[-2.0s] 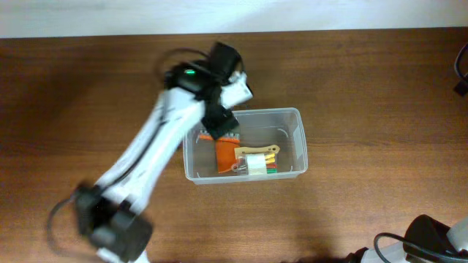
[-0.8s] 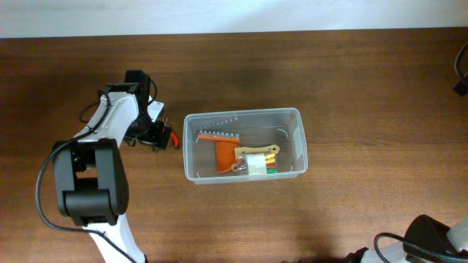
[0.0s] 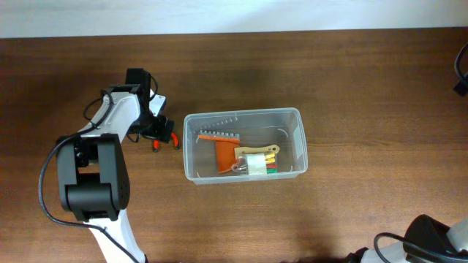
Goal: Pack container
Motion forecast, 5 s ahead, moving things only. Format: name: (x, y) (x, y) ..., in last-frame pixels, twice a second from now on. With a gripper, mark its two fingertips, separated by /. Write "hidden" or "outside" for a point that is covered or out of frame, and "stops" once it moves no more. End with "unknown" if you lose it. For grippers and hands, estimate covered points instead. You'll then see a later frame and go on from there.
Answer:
red-handled pliers: (165, 135) (163, 133) (159, 130) (174, 112) (214, 113) (228, 149) (221, 155) stops
robot's left gripper: (138, 132)/(168, 139) (150, 135)/(159, 137) (154, 137)/(155, 137) (144, 88)/(146, 89) (228, 112)/(229, 115) (230, 144)/(230, 146) (226, 141)/(228, 153) (187, 68)/(210, 99) (104, 41)/(144, 53) (74, 84)/(121, 85) (82, 149)/(129, 144)
robot's right gripper: (463, 84)/outside (463, 84)/outside (463, 84)/outside (463, 84)/outside (463, 84)/outside (463, 84)/outside (461, 83)/outside (377, 43)/(424, 40) (348, 34)/(390, 27) (355, 91)/(397, 87) (337, 157)/(378, 147)

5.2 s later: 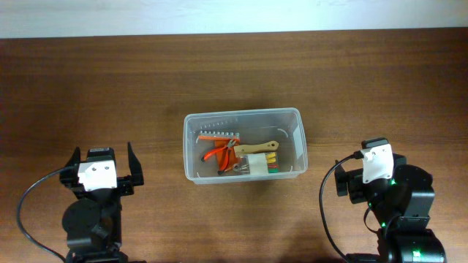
robot's left gripper: (80, 149)/(127, 144) (93, 166)/(136, 163) (107, 203)/(147, 203) (108, 205)/(147, 204) (108, 205)/(147, 204) (108, 205)/(148, 204) (108, 205)/(147, 204) (107, 205)/(147, 204) (110, 164)/(155, 167) (113, 169)/(152, 164) (113, 171)/(148, 162)
robot's right gripper: (337, 162)/(379, 153) (335, 164)/(375, 155) (337, 164)/(377, 155) (347, 181)/(394, 173) (329, 158)/(372, 150) (330, 160)/(367, 160) stops

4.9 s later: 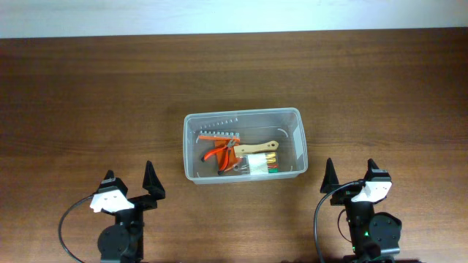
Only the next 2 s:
robot's left gripper: (113, 171)/(148, 162) (119, 169)/(156, 164) (125, 167)/(162, 166) stops

